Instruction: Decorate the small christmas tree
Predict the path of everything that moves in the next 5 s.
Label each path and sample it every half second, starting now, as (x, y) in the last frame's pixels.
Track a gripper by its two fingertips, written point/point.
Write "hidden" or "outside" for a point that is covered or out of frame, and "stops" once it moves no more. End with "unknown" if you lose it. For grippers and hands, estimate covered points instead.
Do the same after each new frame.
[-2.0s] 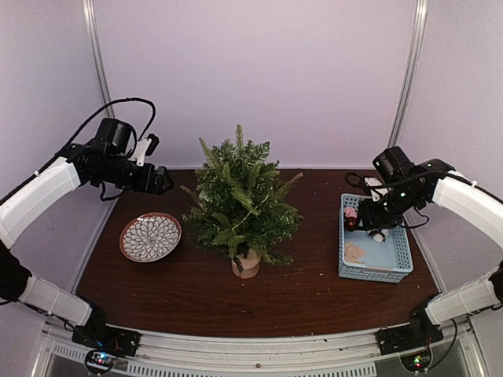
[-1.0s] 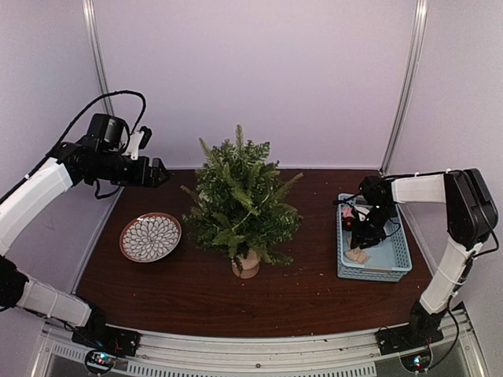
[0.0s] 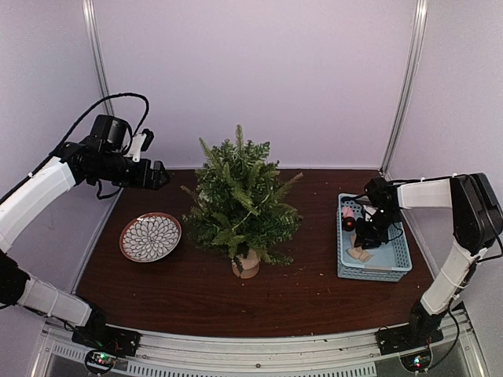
beige fabric bow: (358, 248) (359, 234) (340, 192) (289, 179) (280, 191) stops
robot's right gripper: (356, 246)/(362, 247) (364, 229)/(364, 230) (344, 179)/(344, 179) (290, 173)/(290, 174) (278, 186)/(279, 186) (273, 193)/(276, 196) (280, 183)/(290, 193) (345, 180)/(357, 187) (355, 213)/(369, 216) (345, 226)/(361, 229) (342, 223)/(356, 225)

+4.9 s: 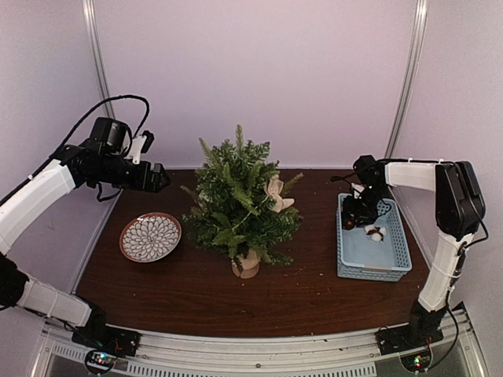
shiny dark red bauble: (349, 224) (351, 224) (357, 207) (354, 196) (339, 194) (305, 184) (274, 155) (243, 145) (226, 143) (234, 148) (243, 157)
robot's left gripper: (146, 180)/(170, 182) (144, 180)/(169, 182) (141, 187)/(166, 190) (141, 191)/(163, 195) (138, 191)/(159, 196) (137, 191)/(157, 199) (135, 192)/(154, 200) (135, 194)/(154, 201) stops
robot's right gripper: (342, 222)/(357, 225) (345, 223)/(358, 225) (351, 207)/(363, 210) (350, 192)/(361, 196) (333, 197)/(341, 195) (305, 188)/(312, 178) (262, 165)/(275, 149) (230, 162)/(244, 142) (216, 153)/(232, 134) (229, 158)/(245, 139) (237, 170)/(252, 150)

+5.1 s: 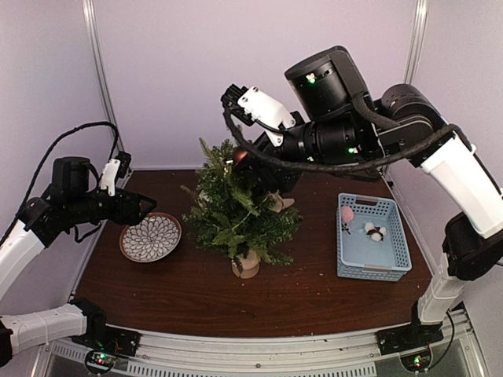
shiny dark red bauble: (244, 159) (255, 157) (255, 161) (255, 161) (258, 173) (262, 182) (267, 191) (267, 192) (267, 192) (267, 192) (262, 190)
robot's left gripper: (136, 197)/(156, 204) (136, 197)/(156, 204) (136, 198)/(157, 204) (137, 199)/(157, 206) (137, 200)/(158, 207) (139, 201)/(159, 208) (136, 197)/(159, 203) (140, 195)/(163, 199) (148, 207)/(168, 209) (148, 215)/(167, 216) (149, 222)/(167, 221)
robot's right gripper: (239, 168)/(255, 149) (247, 168)/(262, 148) (248, 172)/(263, 152) (248, 173)/(262, 152) (249, 184)/(262, 163) (252, 192)/(269, 163) (280, 172)/(302, 148) (359, 168)/(382, 164) (334, 224)/(350, 223) (309, 261)/(322, 260) (279, 265)/(289, 269)

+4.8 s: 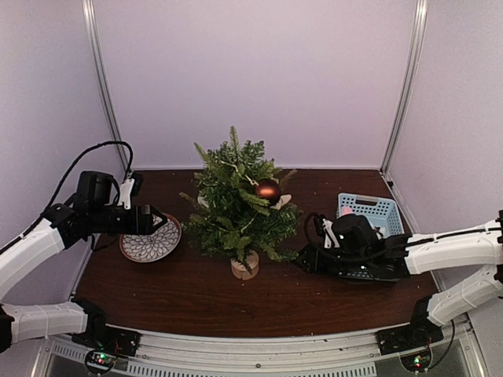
shiny dark red bauble: (267, 192) (252, 185) (275, 194) (277, 198) (278, 199) (278, 199) (278, 199) (278, 199) (284, 196) (293, 188) (291, 179)
robot's left gripper: (148, 221)/(166, 220) (149, 222)/(167, 221) (155, 220)/(168, 220) (155, 235)/(165, 235) (155, 238)/(165, 238) (156, 239)/(167, 239) (158, 239)/(169, 239) (160, 235)/(170, 235) stops
robot's right gripper: (292, 261)/(302, 263) (265, 266)/(274, 271) (275, 263)/(282, 269) (280, 262)/(286, 268) (298, 257)/(305, 264) (296, 258)/(306, 259) (291, 260)/(300, 259) (291, 254)/(299, 254) (294, 249)/(297, 250) (299, 242)/(301, 242) (294, 234)/(296, 234)

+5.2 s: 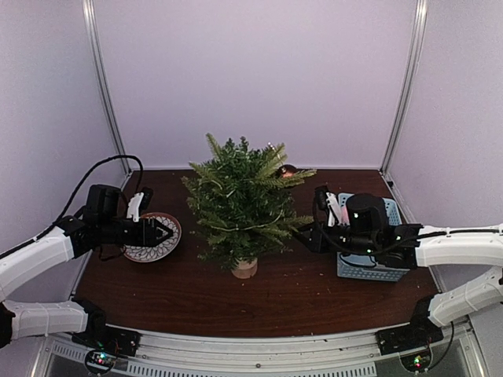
shiny dark red bauble: (288, 176) (285, 169) (278, 164) stops
white cotton boll ornament: hidden hidden hidden hidden hidden (376, 232) (376, 232) (376, 231) (375, 229) (373, 217) (362, 199)
small green christmas tree: (243, 204) (239, 202) (235, 199) stops
robot's left gripper: (162, 233)/(172, 233) (162, 233)/(172, 233) (162, 233)/(172, 233) (161, 233)/(171, 233) (160, 232)/(171, 232) (162, 226)/(173, 226) (161, 223)/(172, 223) (160, 222)/(172, 222) (160, 223)/(172, 222) (160, 221)/(172, 220) (159, 217)/(170, 216)
robot's right gripper: (294, 234)/(296, 234) (292, 225)/(295, 225) (286, 218)/(289, 218) (281, 213)/(287, 213) (296, 207)/(306, 207) (353, 199)/(368, 202) (378, 220)/(388, 220) (368, 219)/(377, 219) (367, 227)/(372, 227) (373, 208)/(374, 208) (366, 191)/(366, 191)

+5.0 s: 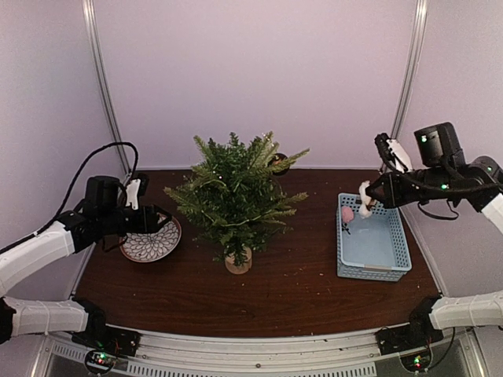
white cotton boll ornament: (366, 200) (304, 196) (233, 203) (219, 203) (221, 209) hidden hidden (225, 204) (221, 207) stops
robot's left gripper: (159, 217)/(171, 217) (157, 216)/(168, 216) (154, 214)/(166, 214) (151, 214)/(162, 214) (149, 218)/(160, 218) (149, 218)/(160, 218) (149, 219)/(161, 219) (149, 220)/(161, 220) (149, 220)/(161, 220) (151, 223)/(163, 223) (155, 225)/(167, 225)
robot's right gripper: (367, 192)/(367, 192) (305, 188)/(305, 188) (224, 194)/(224, 194) (220, 188)/(221, 188) (219, 210)/(220, 209) (210, 221)/(219, 204) (217, 225)/(227, 209) (215, 232)/(228, 212) (222, 239)/(235, 217) (246, 239)/(257, 220) (291, 234)/(303, 227)

